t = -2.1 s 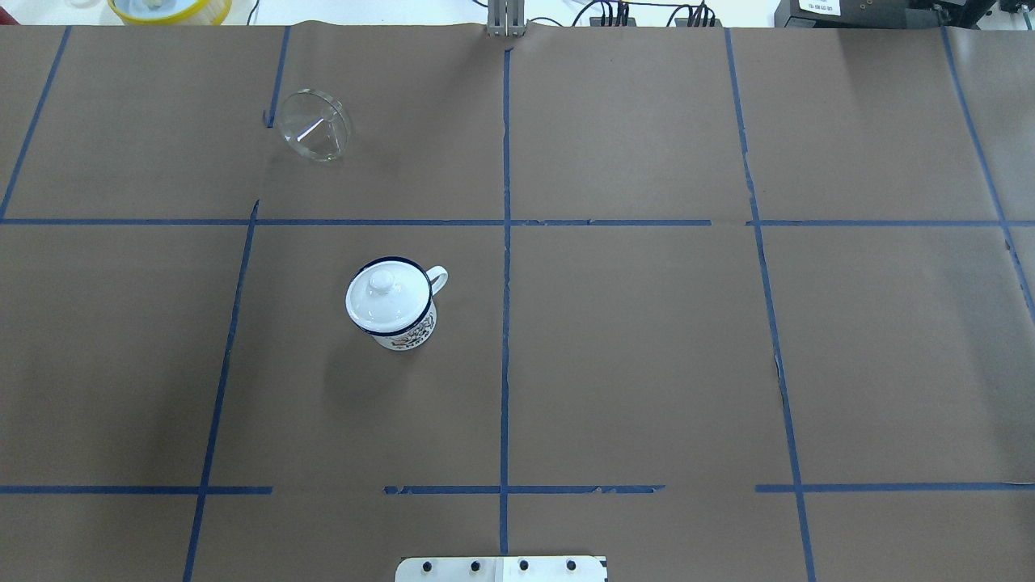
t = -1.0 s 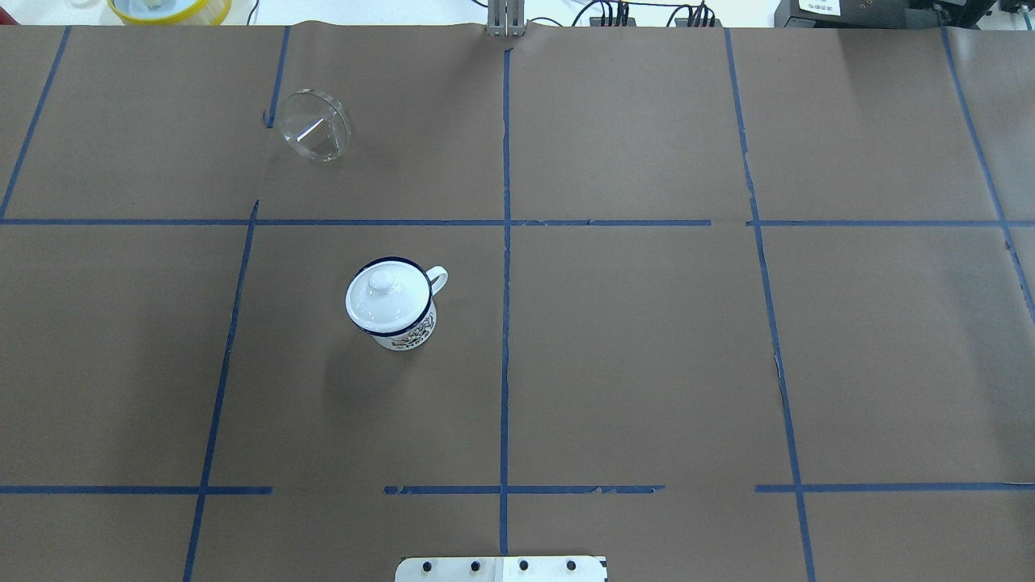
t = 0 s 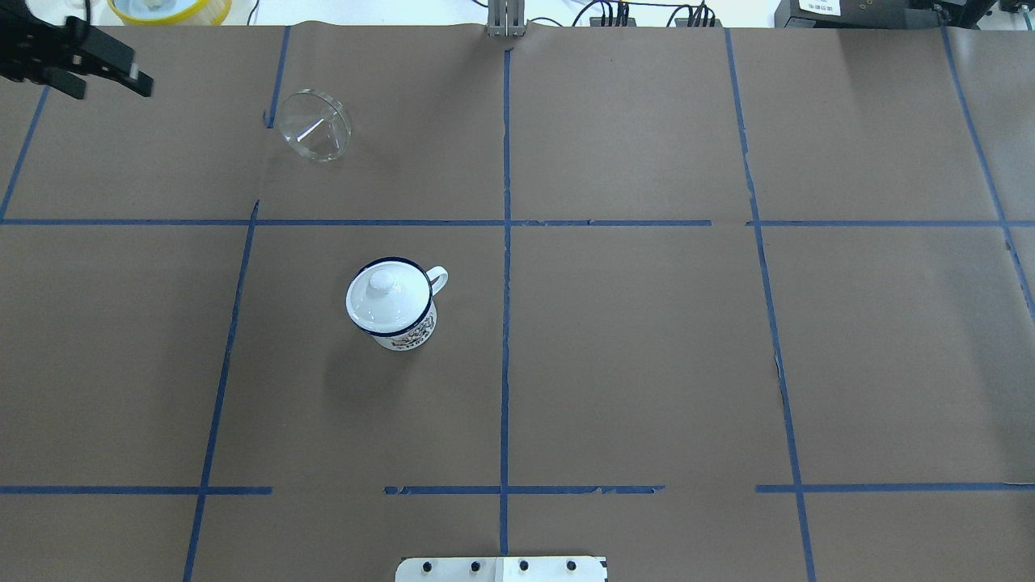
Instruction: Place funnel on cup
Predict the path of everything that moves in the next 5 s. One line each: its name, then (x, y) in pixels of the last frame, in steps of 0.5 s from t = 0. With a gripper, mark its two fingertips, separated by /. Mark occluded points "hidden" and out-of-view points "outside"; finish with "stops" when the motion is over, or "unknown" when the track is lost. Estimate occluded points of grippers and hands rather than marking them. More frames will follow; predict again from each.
white round lid with knob: (388, 296) (388, 296) (388, 296) (388, 296) (388, 296) (388, 296) (388, 296) (388, 296) (382, 288) (308, 296) (272, 339)
robot's left gripper: (84, 90)/(146, 89) (266, 185)/(334, 178) (327, 245)/(394, 239) (339, 273)/(405, 266) (344, 282)/(410, 275) (349, 283)/(416, 276) (356, 287)/(415, 281) (371, 289)/(398, 286) (362, 277)/(390, 274) (282, 287)/(311, 285) (248, 334)/(276, 333)

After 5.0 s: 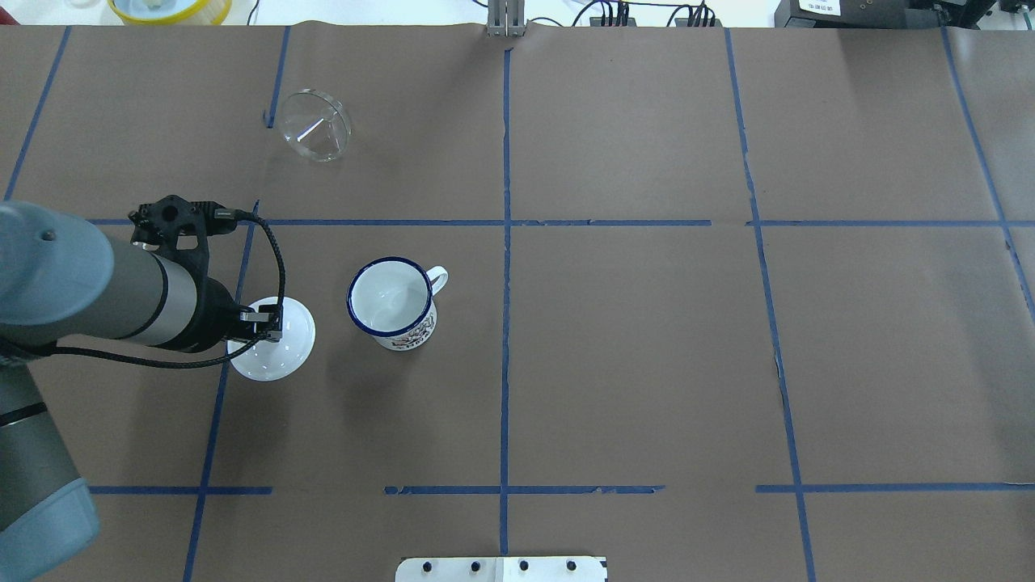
white round lid with knob: (272, 339) (280, 346) (288, 352) (294, 357) stops
clear glass funnel: (315, 124) (315, 124) (315, 124) (315, 124) (315, 124) (315, 124) (315, 124) (315, 124) (316, 124) (318, 121) (322, 97)
robot's left gripper: (248, 334)/(276, 333) (266, 351)/(290, 350) (270, 353)/(294, 352) (273, 352)/(299, 351) (249, 308)/(314, 303) (240, 183)/(293, 145) (284, 125)/(299, 66) (296, 110)/(305, 56) (300, 111)/(307, 68) (309, 92)/(311, 85) (320, 65)/(321, 62)

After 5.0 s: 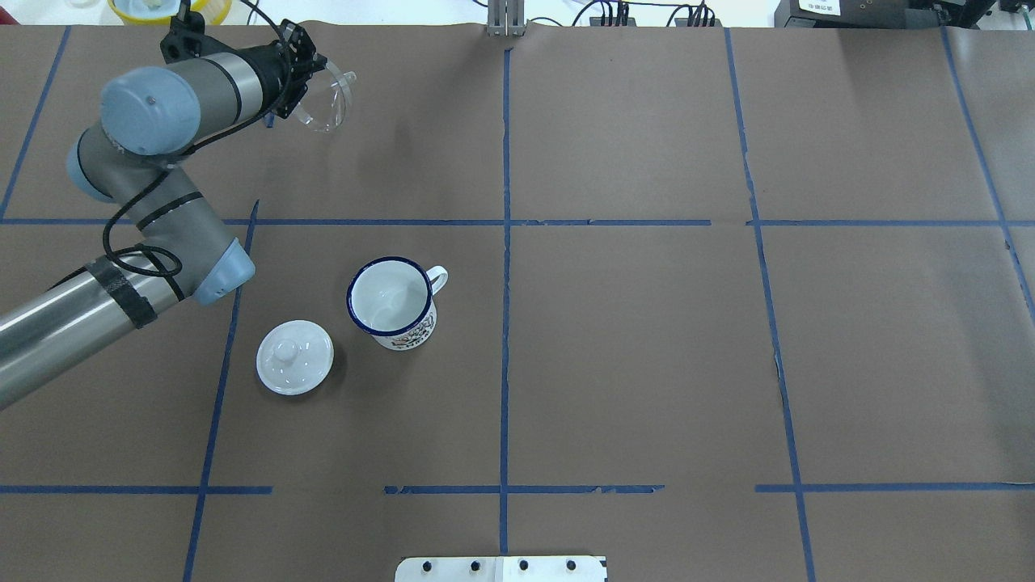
clear glass funnel: (322, 97) (308, 77) (291, 156) (318, 214) (363, 258) (388, 284) stops
robot's left gripper: (320, 65)/(321, 62) (328, 35)/(330, 33) (318, 113)/(321, 111) (371, 231)/(374, 231) (403, 252)/(406, 252) (421, 272)/(423, 272) (420, 277)/(423, 277) (423, 276)/(426, 276) (414, 276)/(427, 276) (350, 244)/(420, 246) (133, 106)/(210, 132)

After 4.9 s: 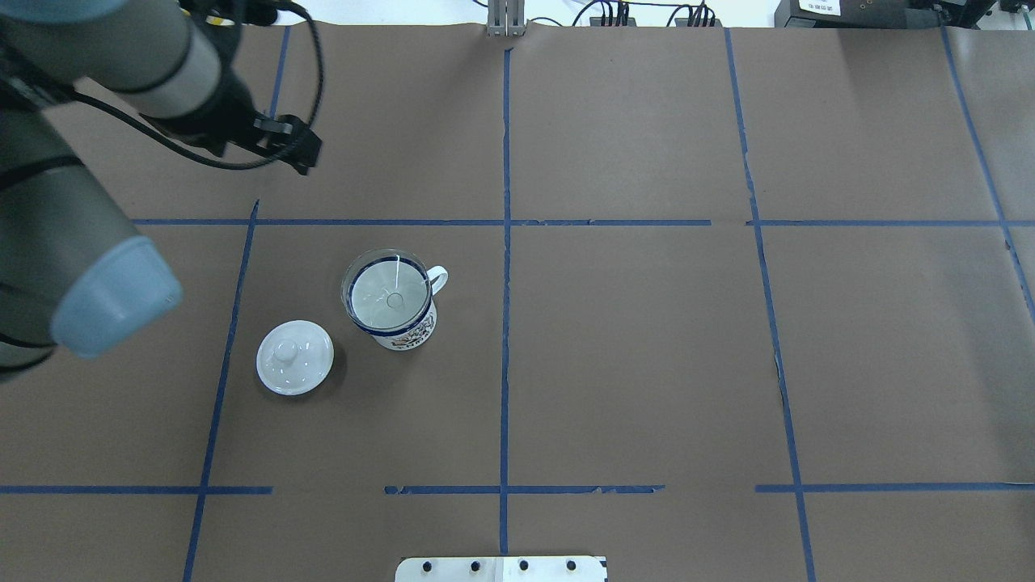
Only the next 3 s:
robot's left gripper: (218, 146)/(295, 164) outside outside outside outside stops

